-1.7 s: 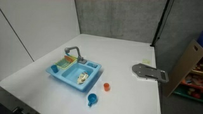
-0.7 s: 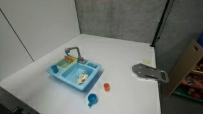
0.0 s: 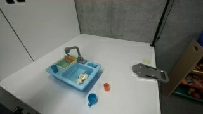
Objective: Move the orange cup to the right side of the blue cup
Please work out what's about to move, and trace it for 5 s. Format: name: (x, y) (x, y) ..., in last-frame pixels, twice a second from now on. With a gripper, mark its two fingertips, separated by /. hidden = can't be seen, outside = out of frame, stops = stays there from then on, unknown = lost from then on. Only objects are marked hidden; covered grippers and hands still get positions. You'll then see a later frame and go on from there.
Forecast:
gripper: (21, 2)/(12, 4) (42, 7)/(33, 6) (62, 20)/(53, 17) (75, 35)/(66, 31) (75, 37)/(67, 33) (80, 37)/(72, 32) (92, 40)/(85, 34) (101, 49)/(94, 43) (108, 62)/(101, 55) (113, 72)/(106, 65) (113, 74)/(105, 67)

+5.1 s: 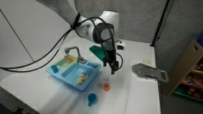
orange cup: (107, 87) (107, 87) (107, 87) (107, 87) (107, 87) (107, 87) (107, 87) (106, 86) (107, 85) (103, 86) (100, 87)
gripper: (113, 74)/(105, 67) (114, 81)/(107, 73) (113, 88)/(106, 80) (112, 90)/(104, 83) (111, 89)/(103, 83) (110, 87)/(102, 81) (111, 88)/(102, 82) (109, 88)/(105, 85) (110, 86)/(106, 83) (109, 87)/(105, 84) (103, 89)/(98, 86)

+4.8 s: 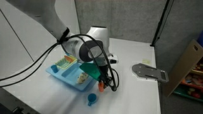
orange cup: (101, 87) (99, 88) (97, 90) (93, 95) (90, 100) (93, 101) (96, 102) hidden hidden hidden hidden
gripper: (105, 88)/(101, 85) (102, 90)/(97, 86) (101, 91)/(96, 87) (98, 95)/(93, 91) (94, 101)/(89, 98) (93, 103)/(88, 100) (98, 104)/(92, 101) (105, 103)/(100, 99) (110, 105)/(105, 101) (112, 106)/(105, 101) (113, 107)/(102, 98)

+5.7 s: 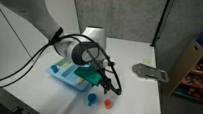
gripper: (106, 94)/(94, 87) (98, 88)/(86, 82) (97, 89)/(84, 82) (96, 87)/(84, 81) (91, 72)/(78, 67) (77, 62)/(62, 58) (62, 50)/(46, 45) (60, 37)/(44, 34) (60, 36)/(44, 33) (60, 37)/(44, 34) (46, 45)/(31, 42)

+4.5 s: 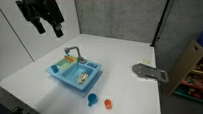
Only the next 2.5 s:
gripper: (60, 37)/(44, 34) (45, 46)/(30, 42) (28, 40)/(13, 37) (18, 32)/(2, 30) (16, 30)/outside (17, 31)/outside

